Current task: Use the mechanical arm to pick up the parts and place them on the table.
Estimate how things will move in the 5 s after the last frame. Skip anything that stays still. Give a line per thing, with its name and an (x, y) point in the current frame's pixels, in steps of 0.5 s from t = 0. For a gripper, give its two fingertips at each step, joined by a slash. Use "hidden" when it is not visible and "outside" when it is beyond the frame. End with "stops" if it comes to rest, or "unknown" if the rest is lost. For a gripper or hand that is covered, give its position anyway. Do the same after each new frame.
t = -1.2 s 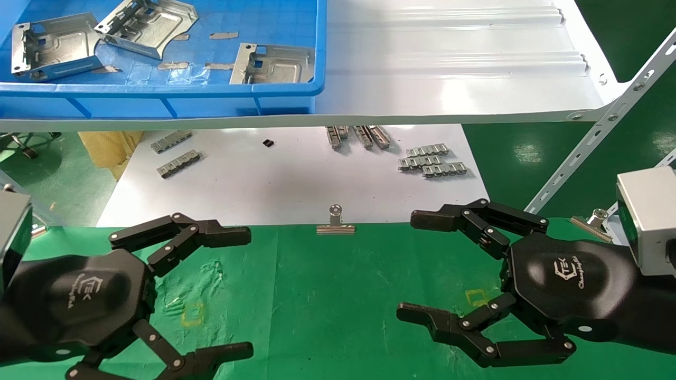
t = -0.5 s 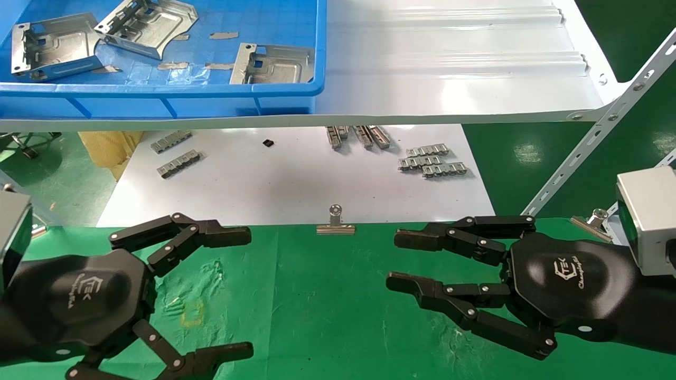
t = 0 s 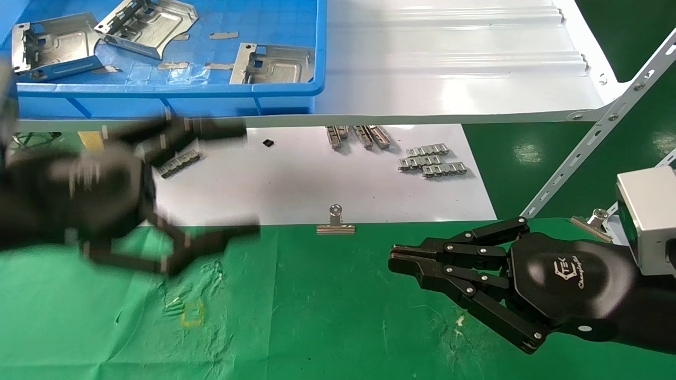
stamped metal bracket: (147, 24) (147, 24) (147, 24) (147, 24) (160, 26) (179, 23) (185, 13) (223, 77) (211, 172) (198, 268) (192, 324)
robot's left gripper: (247, 184)/(231, 113) (212, 2)/outside (154, 2)/outside (143, 15)/outside (144, 20)/(123, 10) outside outside (203, 55)/(200, 46) (192, 217)/(191, 209) (192, 291)/(193, 283) (194, 283)/(195, 271)
robot's right gripper: (391, 264)/(392, 250) (391, 259)/(391, 254) (391, 260)/(392, 253) (391, 273)/(395, 242) (397, 296)/(405, 225) (405, 311)/(414, 216) stops

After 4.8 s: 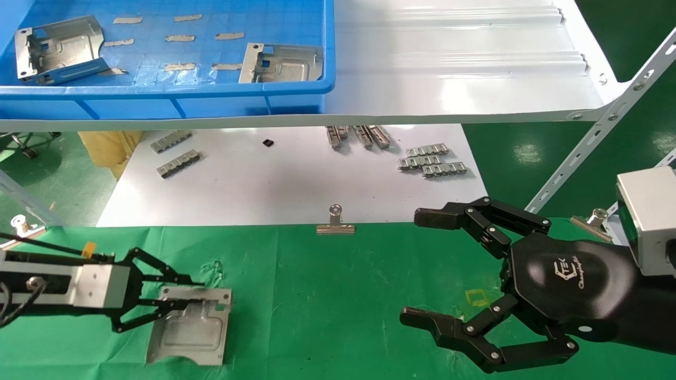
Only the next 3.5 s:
robot's left gripper: (192, 291)/(194, 282) (198, 273)/(198, 253) (201, 278)/(198, 239) (216, 281)/(210, 228) (231, 282)/(223, 223) (238, 296)/(231, 226) (239, 337)/(238, 246) (238, 351)/(238, 253)

